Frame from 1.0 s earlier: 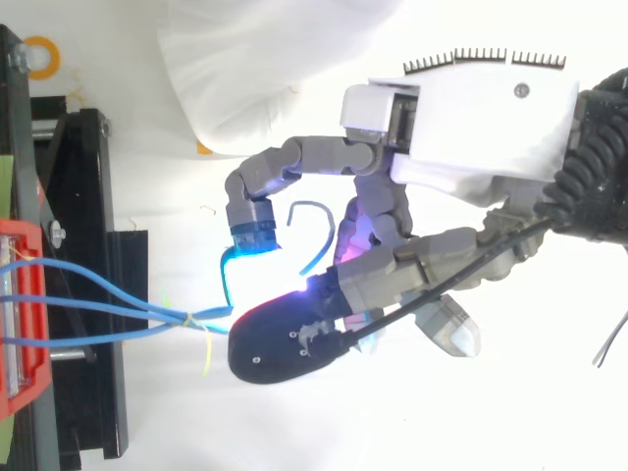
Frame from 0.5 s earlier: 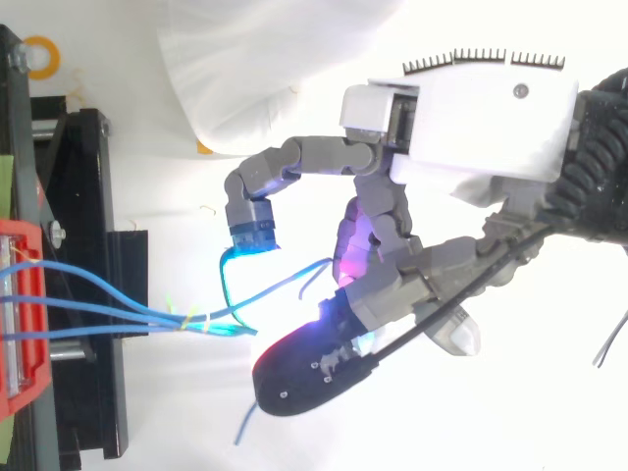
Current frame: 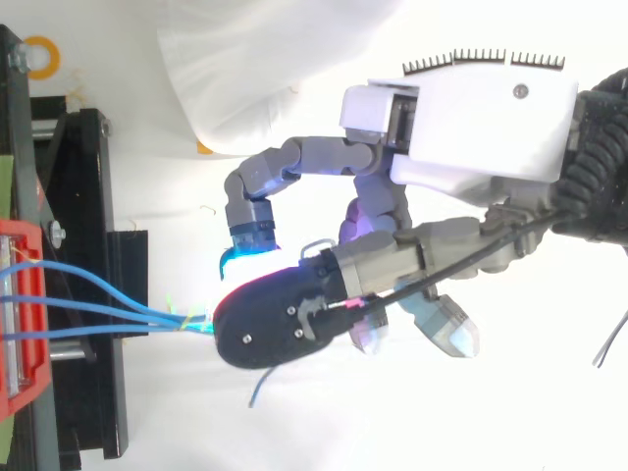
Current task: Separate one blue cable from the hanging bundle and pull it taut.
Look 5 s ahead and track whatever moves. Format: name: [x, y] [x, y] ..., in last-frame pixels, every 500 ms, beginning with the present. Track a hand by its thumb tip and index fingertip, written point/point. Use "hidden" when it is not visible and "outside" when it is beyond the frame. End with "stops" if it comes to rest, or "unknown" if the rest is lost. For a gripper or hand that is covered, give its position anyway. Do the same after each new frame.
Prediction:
blue cable: [182, 318] [182, 319] [181, 318] [181, 319] [182, 319] [183, 317] [188, 305] [190, 298] [198, 300] [208, 303] [218, 304]
blue cable: [152, 319] [152, 319] [152, 319] [152, 320] [152, 320] [152, 318] [152, 309] [152, 302] [151, 303] [149, 305] [147, 307]
blue cable: [152, 329] [152, 330] [152, 329] [152, 330] [152, 330] [153, 328] [156, 319] [155, 313] stops
robot hand: [217, 332]/[251, 330] [233, 351]/[252, 332] [234, 357]/[250, 330] [224, 354]/[247, 329] [223, 343]/[247, 328] [225, 343]/[250, 329] [242, 339]/[263, 323] [246, 328]/[267, 315] [261, 325]/[281, 313] [279, 324]/[299, 313] [298, 320]/[317, 311]

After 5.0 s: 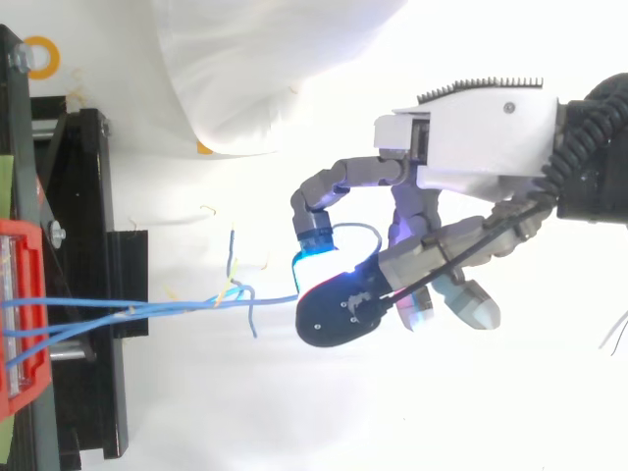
blue cable: [218, 304] [245, 316] [267, 298] [266, 300] [265, 299] [261, 309] [257, 309] stops
blue cable: [147, 307] [86, 286] [110, 280] stops
blue cable: [152, 313] [102, 309] [128, 304] stops
robot hand: [298, 320]/[317, 311] [349, 320]/[365, 307] [433, 304]/[419, 294] [427, 313]/[409, 301] [422, 318]/[399, 303] [415, 326]/[400, 295] [404, 330]/[385, 296] stops

